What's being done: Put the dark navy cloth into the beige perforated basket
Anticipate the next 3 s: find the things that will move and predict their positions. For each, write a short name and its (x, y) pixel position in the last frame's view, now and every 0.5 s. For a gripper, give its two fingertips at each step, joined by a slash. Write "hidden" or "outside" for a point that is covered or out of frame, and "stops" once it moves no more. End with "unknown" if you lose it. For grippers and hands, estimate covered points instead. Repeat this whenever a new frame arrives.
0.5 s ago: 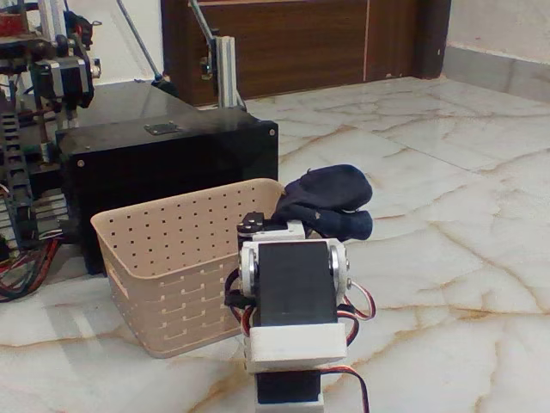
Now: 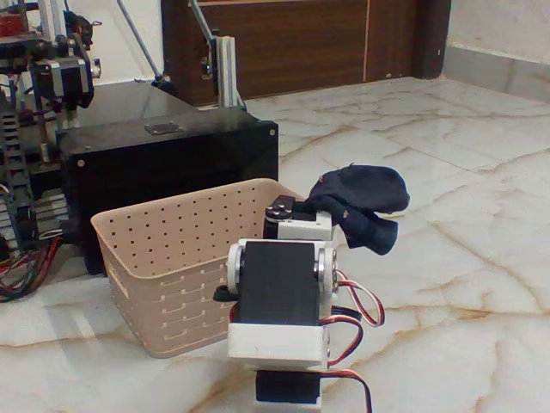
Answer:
dark navy cloth: (359, 205) (292, 185) (225, 166) (195, 214) (196, 278) stops
robot gripper: (327, 214)/(316, 207) (273, 187)/(263, 181) (219, 160)/(209, 155) (203, 189)/(189, 185) (222, 205)/(199, 208) (245, 189)/(222, 187) (289, 176)/(273, 170)

